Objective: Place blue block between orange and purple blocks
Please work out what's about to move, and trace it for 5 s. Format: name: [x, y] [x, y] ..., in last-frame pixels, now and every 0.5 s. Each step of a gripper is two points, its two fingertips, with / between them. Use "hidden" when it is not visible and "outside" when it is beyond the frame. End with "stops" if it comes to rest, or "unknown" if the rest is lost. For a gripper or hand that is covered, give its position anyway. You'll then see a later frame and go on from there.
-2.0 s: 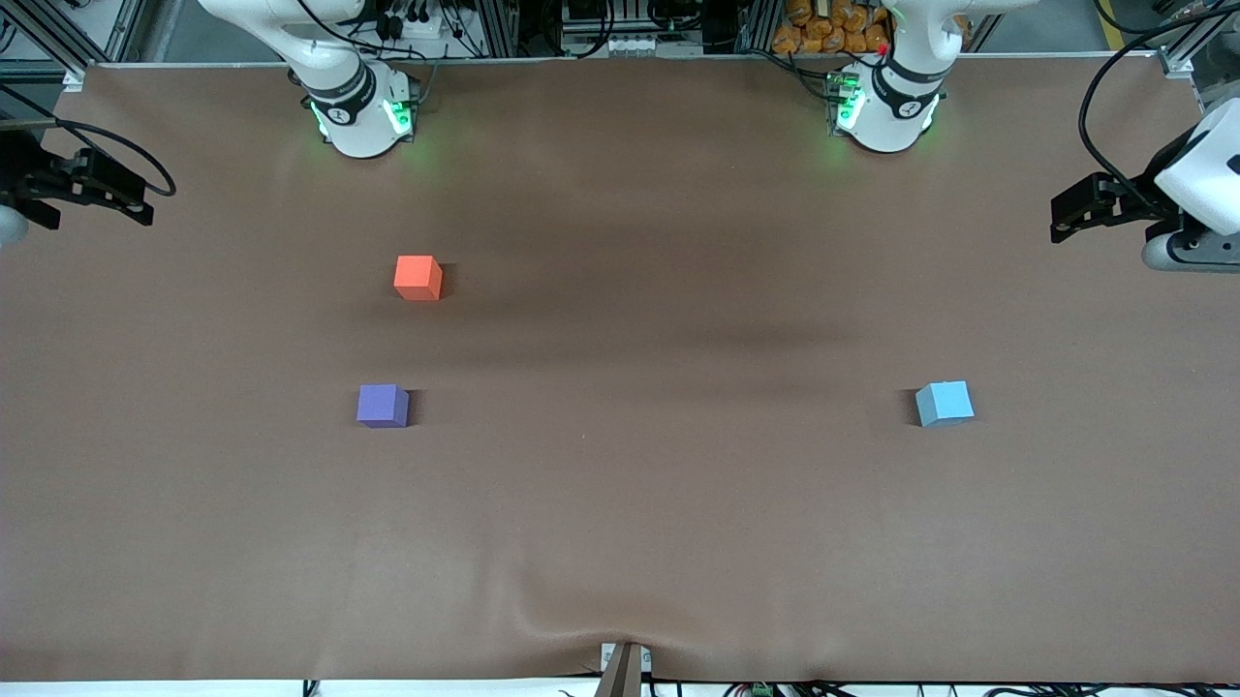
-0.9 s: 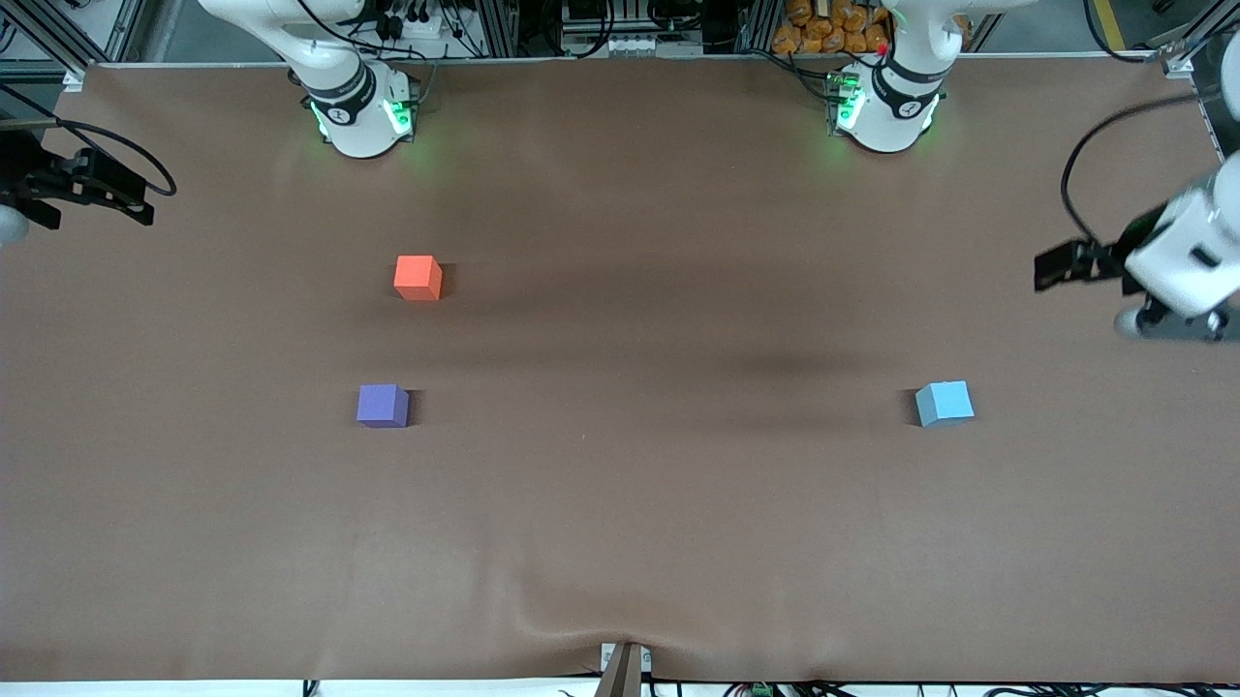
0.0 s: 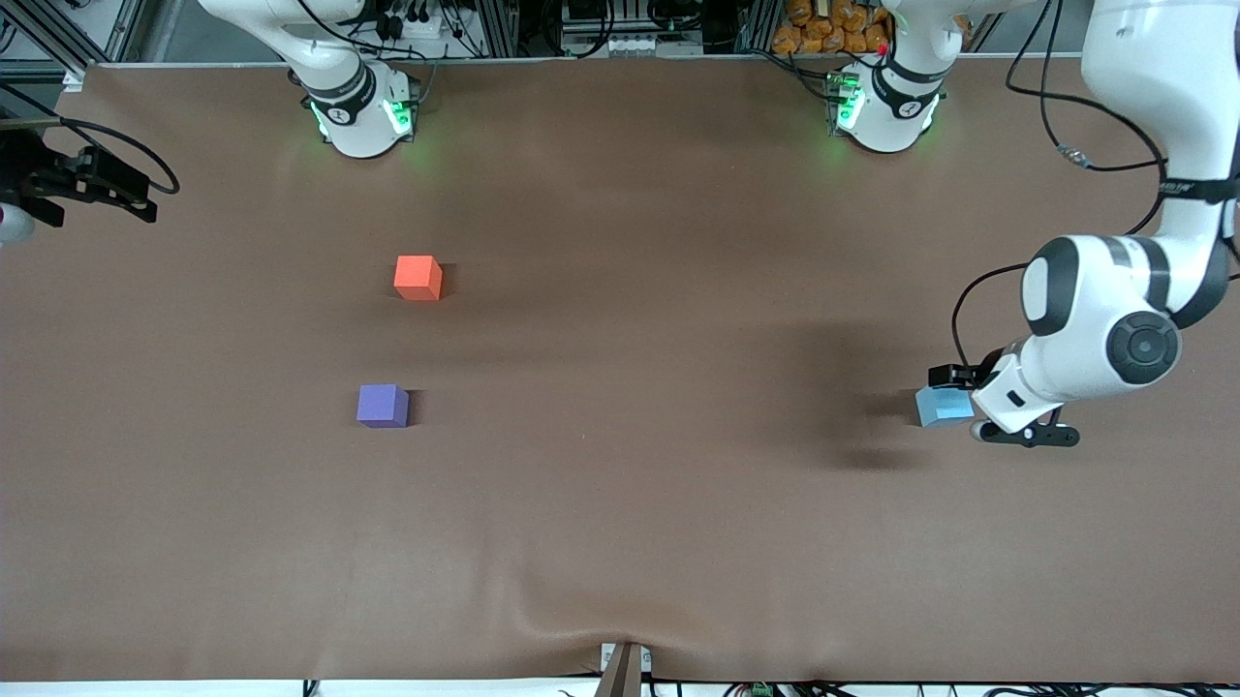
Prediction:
light blue block: [944, 403] [944, 403] [940, 408] [936, 414] [866, 399] hidden [632, 329] [624, 323] hidden [624, 323] [624, 323]
robot's left gripper: [937, 383]/[994, 386] [934, 389]/[988, 390] [919, 402]/[969, 399] [928, 413]/[959, 412] [847, 394]/[880, 393] [708, 356]/[740, 357] [613, 324]/[642, 322] [603, 321]/[635, 320] [595, 341]/[649, 338] [716, 385]/[783, 379] [902, 378]/[976, 370]
robot's right gripper: [64, 218]/[150, 214] [65, 217]/[151, 213] [66, 217]/[152, 213] [66, 216]/[152, 212] [66, 216]/[151, 212] [66, 216]/[151, 212] [66, 216]/[151, 212] [66, 216]/[151, 212] [70, 219]/[155, 214] [124, 254]/[202, 247] [224, 272]/[298, 254]

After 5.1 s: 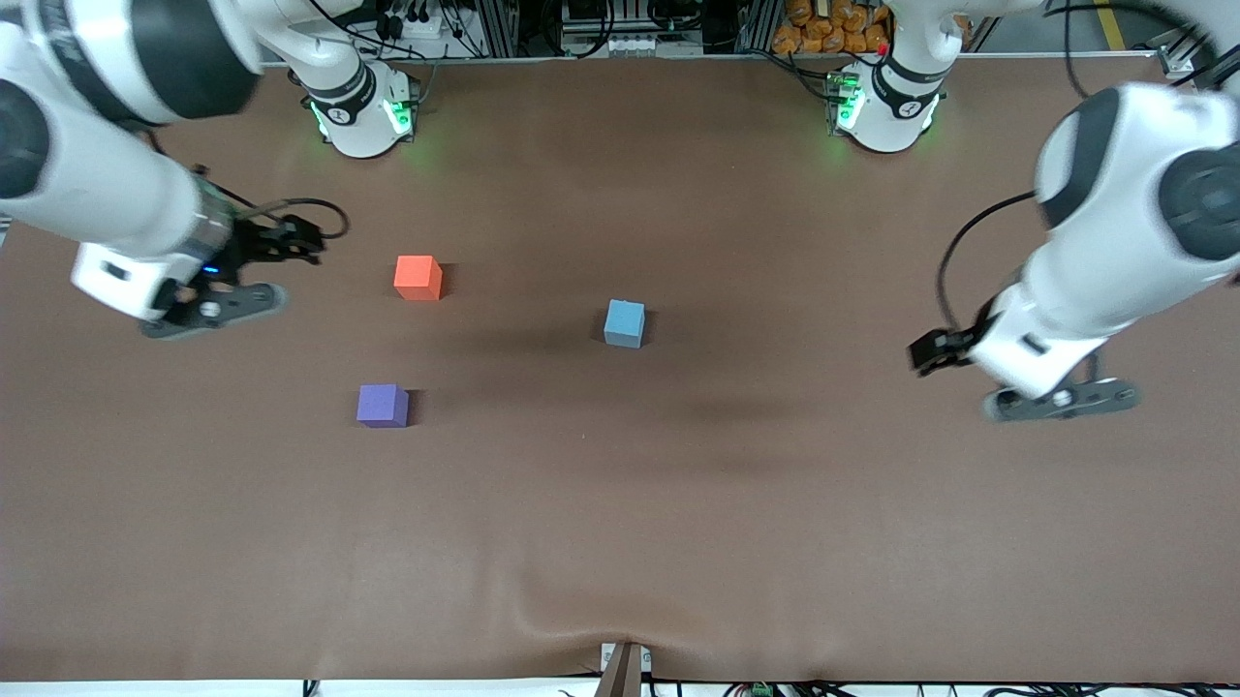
light blue block: [624, 323] [624, 323] [624, 323] [624, 323] [624, 323] [602, 332] [501, 338] [419, 335] [399, 335] stops
robot's left gripper: [923, 369]/[997, 361] [930, 308]/[1007, 303] [1039, 250]/[1123, 250] stops
robot's right gripper: [242, 277]/[315, 258] [437, 292]/[502, 287] [552, 324]/[605, 328] [589, 323]/[638, 328] [607, 313]/[653, 317] [586, 328]/[615, 332] [444, 323]/[477, 327] [386, 325]/[414, 326] [387, 322]/[414, 322] [381, 334]/[406, 333] [386, 332]/[411, 331]

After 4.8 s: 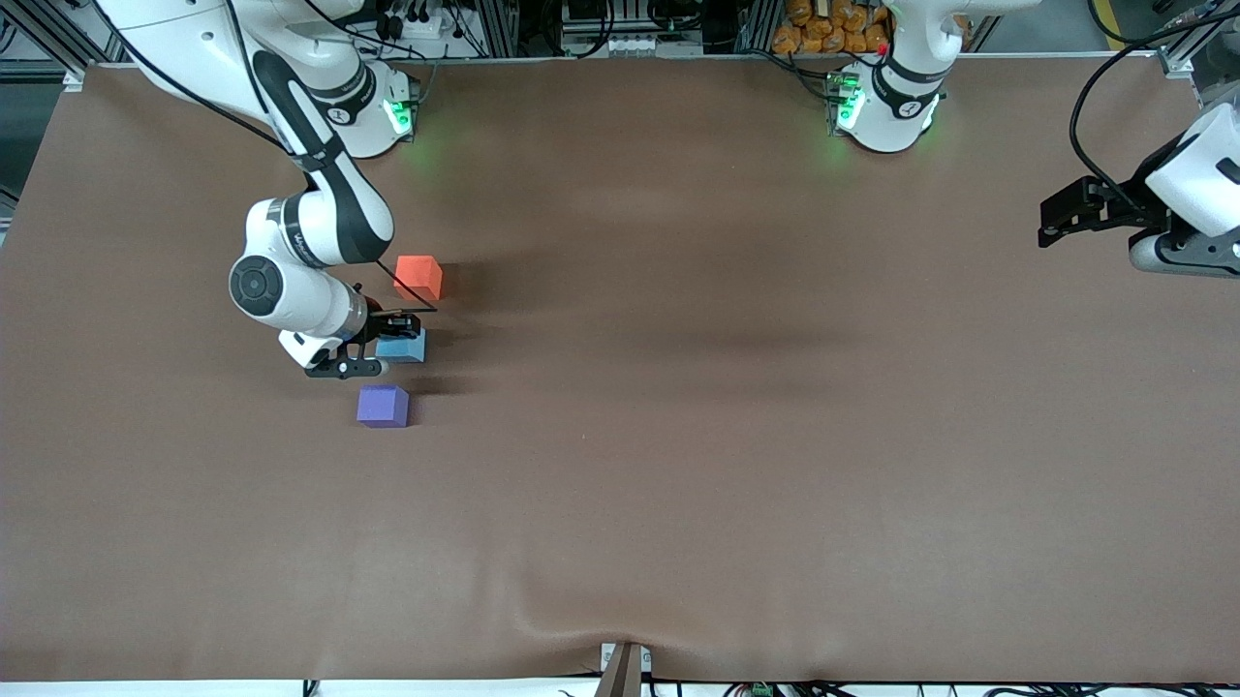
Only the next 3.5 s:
robot's right gripper: [385, 334]/[411, 333] [383, 330]/[414, 329] [364, 324]/[413, 322] [219, 338]/[284, 325] [121, 261]/[198, 244] [124, 232]/[202, 218] stops

